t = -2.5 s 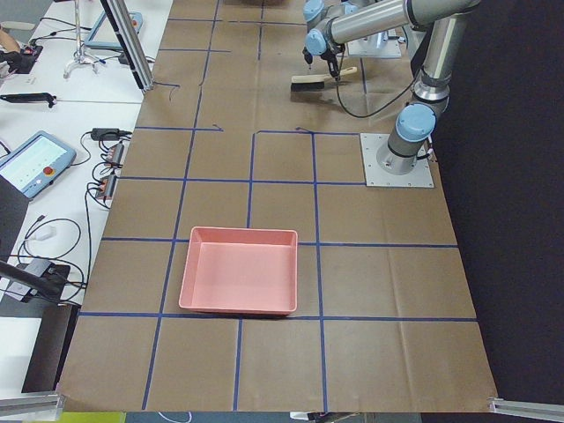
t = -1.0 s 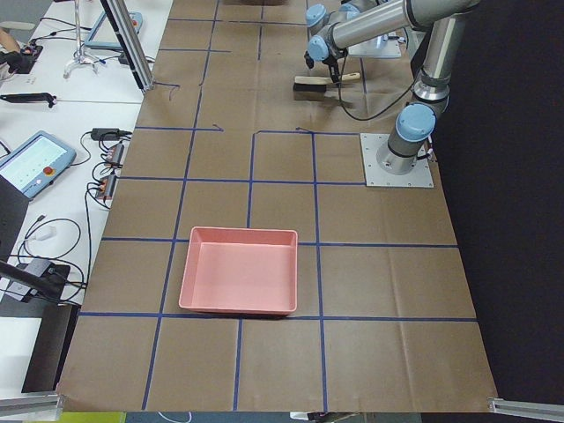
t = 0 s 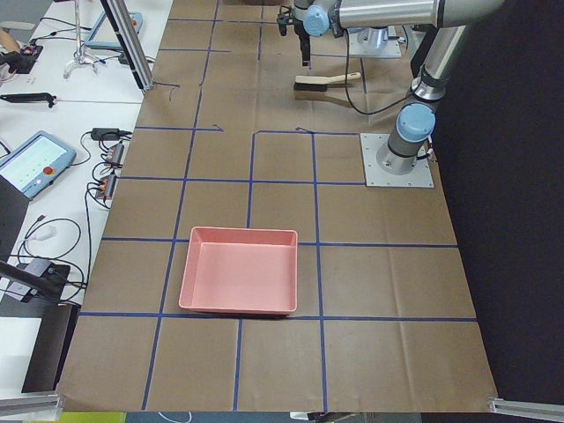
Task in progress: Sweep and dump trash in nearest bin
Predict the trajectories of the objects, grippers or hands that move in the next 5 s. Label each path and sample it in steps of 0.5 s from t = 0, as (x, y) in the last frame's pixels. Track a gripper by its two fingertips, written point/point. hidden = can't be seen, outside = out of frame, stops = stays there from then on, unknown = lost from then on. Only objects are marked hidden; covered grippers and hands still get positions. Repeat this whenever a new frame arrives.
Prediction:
robot's left gripper: (305, 68)/(302, 54) (281, 63)/(282, 49) (274, 73)/(275, 58) (284, 69)/(283, 53) (286, 71)/(285, 55) (288, 75)/(289, 59) (291, 77)/(291, 61) (291, 74)/(292, 58) (293, 69)/(293, 53) (297, 67)/(297, 52) (298, 68)/(298, 52)

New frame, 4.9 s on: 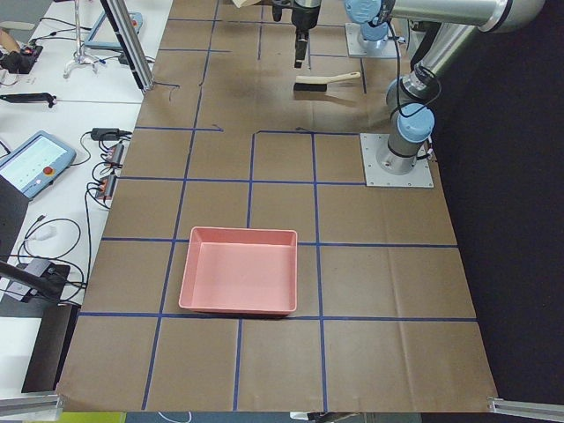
beige dustpan: (246, 1) (238, 14) (230, 27) (229, 43) (226, 63) (225, 77) (225, 80) stops
robot's left gripper: (298, 67)/(298, 52) (291, 69)/(292, 54) (278, 66)/(280, 50) (277, 68)/(279, 52) (271, 72)/(274, 56) stops
robot's right gripper: outside (265, 2)/outside (257, 27)/(256, 23) (253, 58)/(252, 53) (250, 73)/(250, 68) (248, 77)/(248, 72) (249, 80)/(249, 76) (249, 81)/(249, 76) (248, 81)/(248, 69) (245, 60)/(245, 47) (255, 16)/(254, 4)

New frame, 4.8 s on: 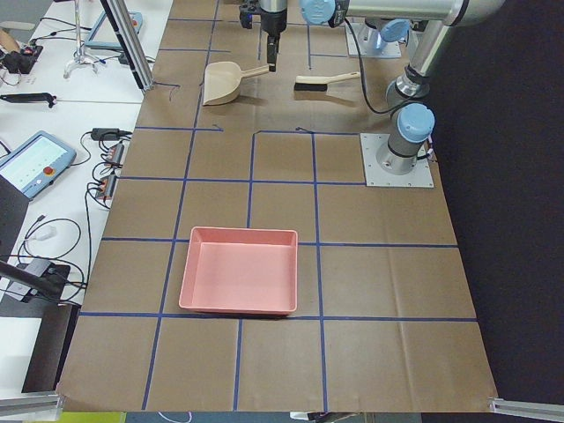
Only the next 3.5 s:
robot's right gripper: (249, 35)/(249, 23) (265, 3)/outside outside outside outside stops

